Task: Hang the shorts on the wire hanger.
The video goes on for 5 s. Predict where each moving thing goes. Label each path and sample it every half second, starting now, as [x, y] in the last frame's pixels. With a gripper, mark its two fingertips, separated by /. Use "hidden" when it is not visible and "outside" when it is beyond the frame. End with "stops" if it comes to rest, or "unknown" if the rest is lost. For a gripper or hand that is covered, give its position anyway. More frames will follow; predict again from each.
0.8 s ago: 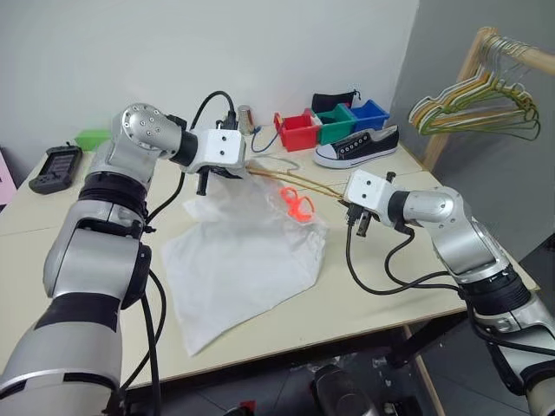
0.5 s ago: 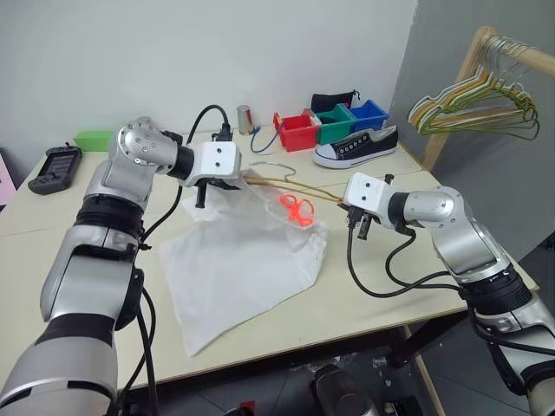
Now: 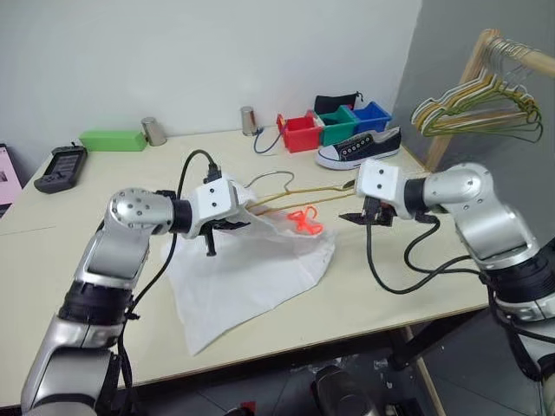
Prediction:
white shorts with orange drawstring: [245, 261] [253, 263] [258, 263] [264, 262] [274, 260] [283, 259] [290, 257] [298, 255] [298, 255] [305, 251] [313, 246]
yellow wire hanger: [289, 197] [273, 189] [270, 183] [270, 181] [274, 198] [279, 219] [280, 222] [284, 219] stops
left gripper: [248, 220]/[251, 224] [239, 231]/[242, 235] [238, 227]/[240, 231] [238, 227]/[241, 230] [239, 244]/[242, 246] [239, 258]/[241, 260] [243, 257]/[246, 259] [250, 255]/[253, 257] [247, 254]/[250, 257] [251, 250]/[254, 252] [258, 244]/[260, 247]
right gripper: [343, 186]/[338, 216] [366, 214]/[350, 237] [333, 235]/[327, 244] [332, 235]/[330, 238] [350, 218]/[348, 220] [355, 210]/[354, 213] [354, 201]/[353, 204] [360, 195]/[359, 199] [364, 190]/[362, 194] [352, 190]/[350, 198] [337, 190]/[334, 205]

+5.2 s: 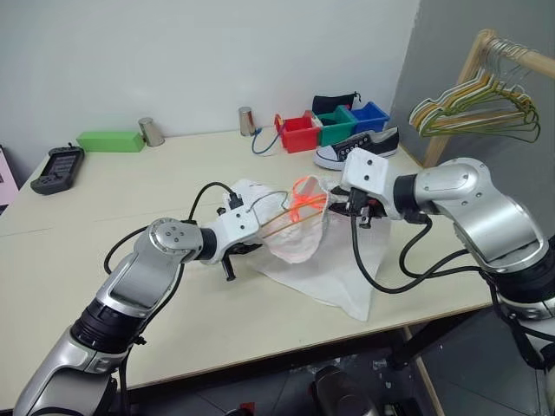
white shorts with orange drawstring: [317, 244] [318, 246] [321, 249] [322, 249] [323, 250] [323, 245] [346, 231] [417, 219] [490, 212] [490, 218] [487, 224]
yellow wire hanger: [284, 217] [289, 220] [293, 224] [296, 224] [299, 224] [318, 205] [391, 194] [463, 185] hidden hidden hidden
left gripper: [260, 242]/[263, 245] [263, 244]/[266, 248] [265, 247]/[268, 250] [264, 241]/[266, 246] [264, 236]/[264, 242] [247, 177]/[264, 206] [304, 170]/[329, 205] [376, 158]/[400, 201] [425, 135]/[451, 185] [417, 133]/[445, 183] [403, 134]/[428, 182]
right gripper: [330, 191]/[328, 208] [339, 198]/[339, 215] [349, 209]/[353, 220] [350, 213]/[353, 221] [351, 217]/[353, 221] [352, 231]/[351, 235] [392, 246]/[389, 250] [459, 231]/[455, 235] [527, 208]/[522, 212] [539, 205]/[535, 210] [539, 204]/[529, 212]

